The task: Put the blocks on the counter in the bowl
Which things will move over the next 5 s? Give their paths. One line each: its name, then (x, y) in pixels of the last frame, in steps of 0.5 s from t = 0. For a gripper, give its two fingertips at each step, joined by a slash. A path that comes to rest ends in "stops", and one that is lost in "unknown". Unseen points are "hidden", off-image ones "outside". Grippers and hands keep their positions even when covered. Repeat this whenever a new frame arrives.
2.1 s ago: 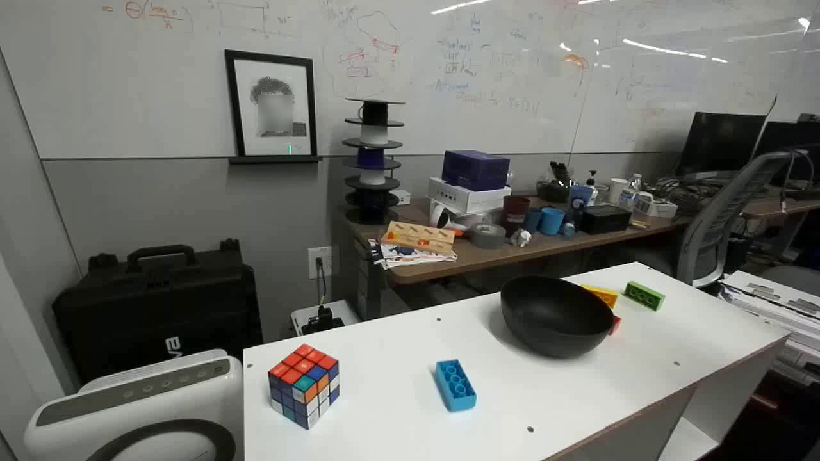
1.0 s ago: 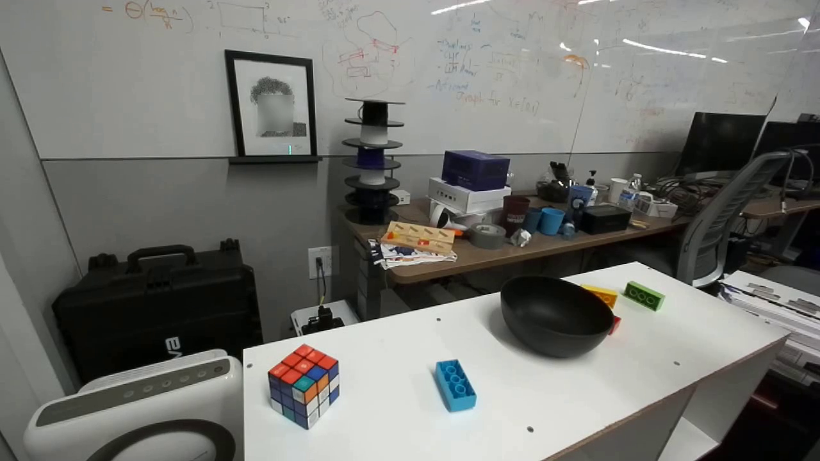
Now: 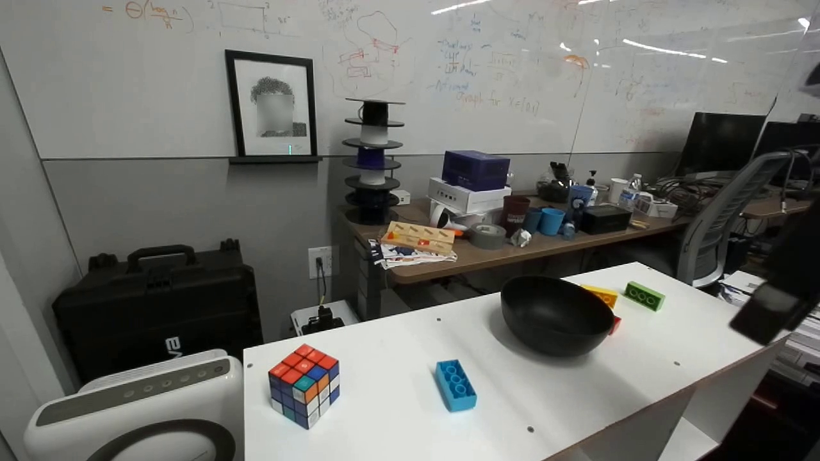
blue block: (455, 385) (455, 385) (455, 385) (433, 391) (431, 389) (448, 384) (494, 355) (533, 255) (575, 246) (574, 266) (560, 291)
gripper: (772, 322)/(747, 337) (601, 334)/(560, 353) (483, 356)/(439, 379) (439, 388)/(388, 418) (435, 382)/(397, 404) (447, 370)/(431, 377) (487, 349)/(471, 353) (535, 243)/(519, 242) (593, 232)/(579, 229) (574, 264)/(547, 258) (605, 230)/(561, 221)

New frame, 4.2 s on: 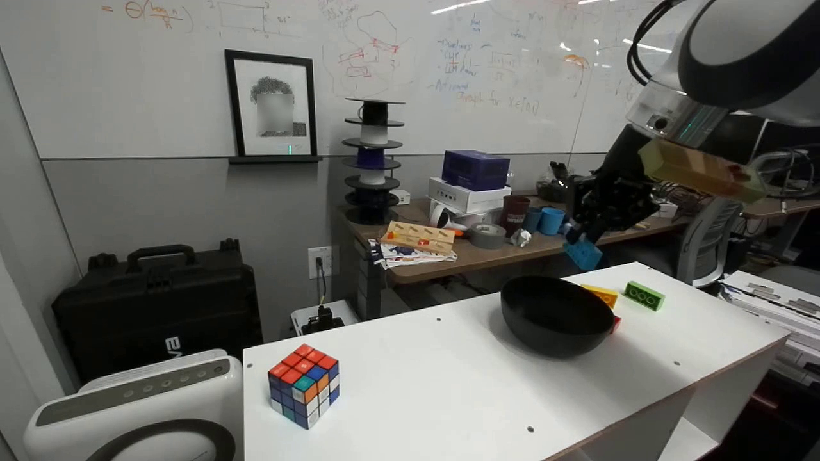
blue block: (582, 251) (568, 276) (555, 302) (542, 325) stops
gripper: (585, 245)/(571, 242) (580, 261)/(544, 254) (633, 213)/(588, 201) (720, 215)/(670, 201) (712, 218)/(663, 205) (712, 217)/(665, 208) (692, 229)/(653, 231) (670, 262)/(636, 267) (667, 277)/(635, 284) (657, 298)/(632, 303) (650, 299)/(642, 301)

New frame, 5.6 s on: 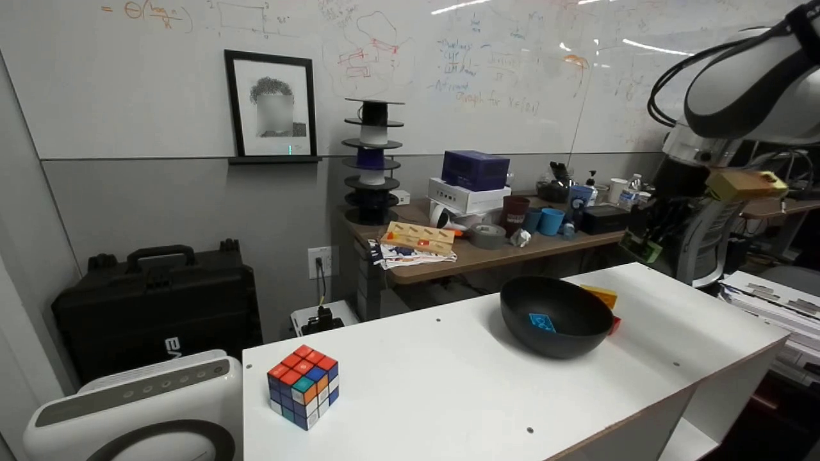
green block: (642, 246) (586, 273) (564, 312) (566, 319) stops
yellow block: (598, 297) (598, 297) (598, 297) (598, 297) (598, 297) (598, 297) (598, 297) (591, 289) (576, 271) (554, 244) (572, 245)
gripper: (643, 252)/(635, 253) (585, 274)/(578, 277) (577, 295)/(568, 303) (594, 240)/(579, 255) (633, 254)/(627, 271) (623, 277)/(619, 296) (610, 289)/(607, 305) (601, 295)/(601, 301) (590, 283)/(589, 289) (560, 251)/(561, 259) (589, 257)/(591, 264)

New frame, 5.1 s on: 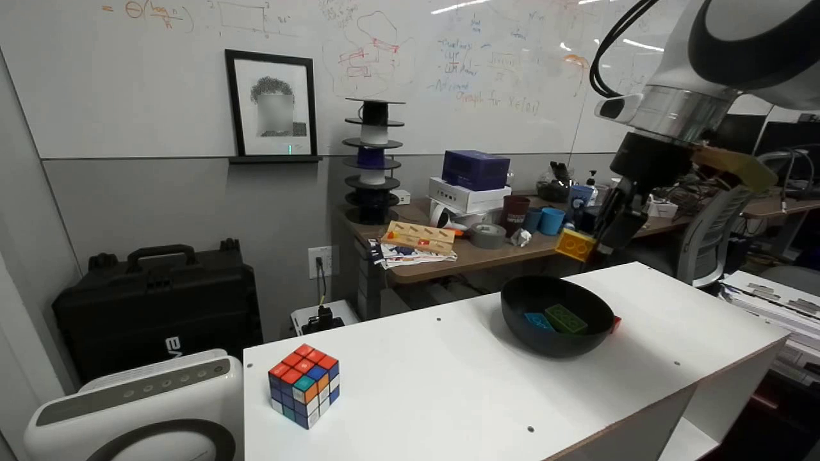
yellow block: (575, 246) (567, 317) (555, 324) stops
gripper: (591, 258)/(593, 265) (594, 283)/(594, 295) (582, 263)/(574, 280) (612, 215)/(589, 225) (683, 234)/(652, 241) (683, 290)/(655, 301) (657, 316)/(635, 333) (637, 308)/(621, 325) (626, 311)/(612, 326) (611, 320)/(602, 332) (608, 323)/(605, 330)

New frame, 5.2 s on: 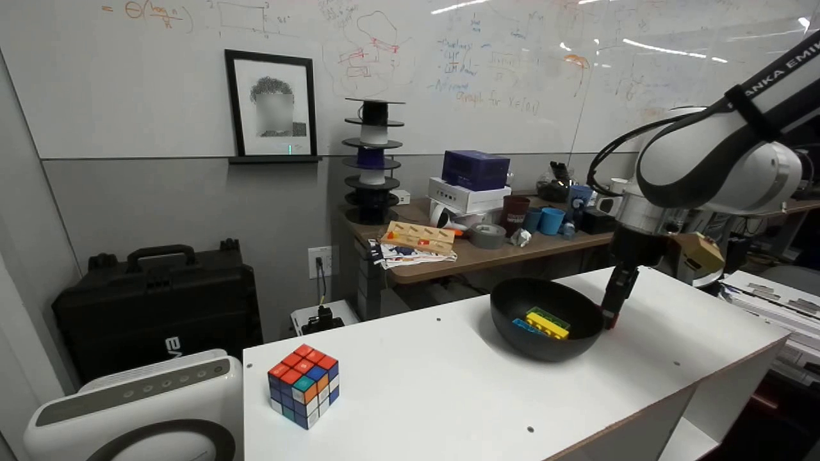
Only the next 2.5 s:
red block: (600, 316) (589, 280) (566, 251) (557, 286) (551, 311) (551, 311)
gripper: (607, 321)/(604, 327) (602, 287)/(597, 294) (580, 259)/(575, 266) (570, 295)/(563, 305) (551, 284)/(538, 303) (614, 230)/(604, 245)

